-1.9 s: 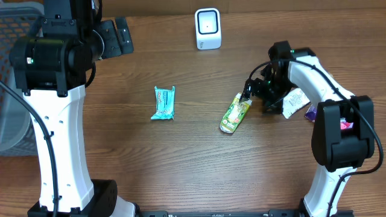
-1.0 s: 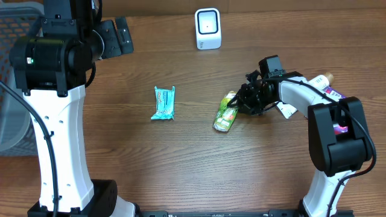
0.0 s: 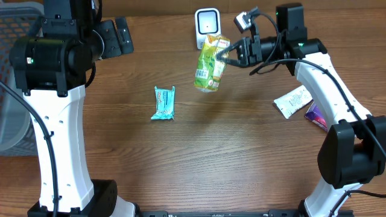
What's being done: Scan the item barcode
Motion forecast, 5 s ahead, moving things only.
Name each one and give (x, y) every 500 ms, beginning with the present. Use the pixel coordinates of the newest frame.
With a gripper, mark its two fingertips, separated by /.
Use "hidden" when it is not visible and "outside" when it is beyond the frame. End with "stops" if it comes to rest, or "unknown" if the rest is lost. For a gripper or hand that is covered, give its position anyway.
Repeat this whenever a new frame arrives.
green drink pouch: (212, 63) (212, 51) (210, 42) (228, 66) (246, 41) hidden (210, 17) (206, 19) (207, 19) (204, 27) (261, 55)
robot's right gripper: (216, 59)/(216, 59) (215, 42)/(215, 43) (214, 37)/(214, 37) (229, 60)/(230, 60) (246, 26)/(246, 26) (214, 3)/(214, 3) (208, 21)/(208, 21) (203, 21)/(203, 21) (204, 22)/(204, 22) (200, 28)/(200, 28) (231, 51)/(231, 51)

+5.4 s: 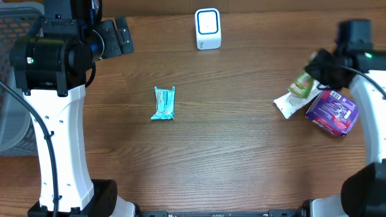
green drink pouch: (306, 77) (308, 112) stops
purple package: (333, 112) (338, 116) (339, 115) stops
robot's right gripper: (314, 72)/(314, 72) (310, 86)/(327, 107) (295, 63)/(310, 79) (196, 78)/(212, 85) (169, 97)/(180, 100) (172, 101)/(174, 102) (190, 106)/(190, 106) (175, 90)/(196, 93) (163, 96)/(185, 98) (166, 101)/(178, 102) (166, 106)/(167, 106)

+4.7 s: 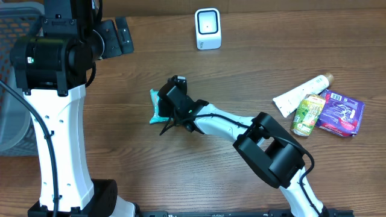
teal packet: (162, 106) (175, 108) (196, 102) (207, 96) (194, 108) (190, 116) (186, 124) hidden (189, 119) (187, 116) (185, 116)
robot's right gripper: (161, 104)/(173, 105) (179, 105)/(180, 105) (227, 87)/(229, 87) (209, 102)/(215, 98) (188, 121)/(199, 109) (173, 132)/(187, 117) (179, 124)/(193, 110) (178, 124)/(189, 109) (179, 127)/(187, 116) (187, 120)/(187, 119) (169, 93)/(170, 93)

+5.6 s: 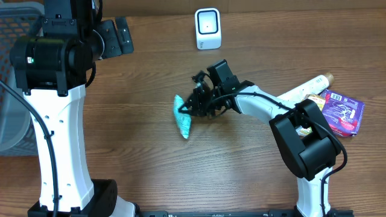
teal packet: (182, 116) (191, 119) (191, 119) (191, 119) (191, 120) (192, 121) (201, 119) (206, 118) (206, 118) (199, 115) (192, 110)
robot's right gripper: (180, 112)/(181, 112) (192, 110)/(202, 113) (186, 100)/(209, 103) (168, 129)/(178, 128) (161, 118)/(173, 113) (168, 118)/(179, 111) (211, 102)/(225, 99) (223, 95)/(243, 96) (212, 109)/(227, 112) (199, 119)/(210, 122) (204, 112)/(204, 112)

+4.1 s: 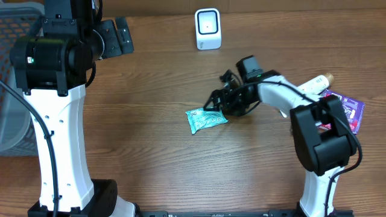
teal packet: (206, 118) (198, 114) (191, 108) (196, 91) (209, 63) (223, 34) (219, 19) (216, 7) (215, 8) (213, 10) (215, 12)
robot's right gripper: (205, 110)/(221, 113) (202, 120)/(210, 122) (203, 111)/(203, 111) (203, 92)/(203, 92) (229, 76)/(229, 76) (237, 43)/(237, 43) (226, 9)/(226, 9) (225, 9)/(225, 9) (223, 9)/(223, 9) (217, 13)/(217, 13) (222, 12)/(222, 12)

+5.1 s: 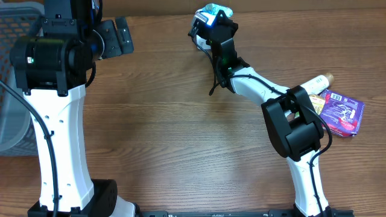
teal packet: (216, 12) (206, 16) (246, 46) (286, 76) (326, 106) stops
robot's right gripper: (222, 13)/(222, 13) (211, 18)/(211, 18) (217, 17)/(217, 17) (326, 73)/(326, 73) (332, 100)/(345, 113) (320, 78)/(335, 88) (304, 101)/(333, 110) (299, 105)/(334, 104) (282, 124)/(315, 116) (275, 128)/(307, 118) (275, 128)/(307, 118)

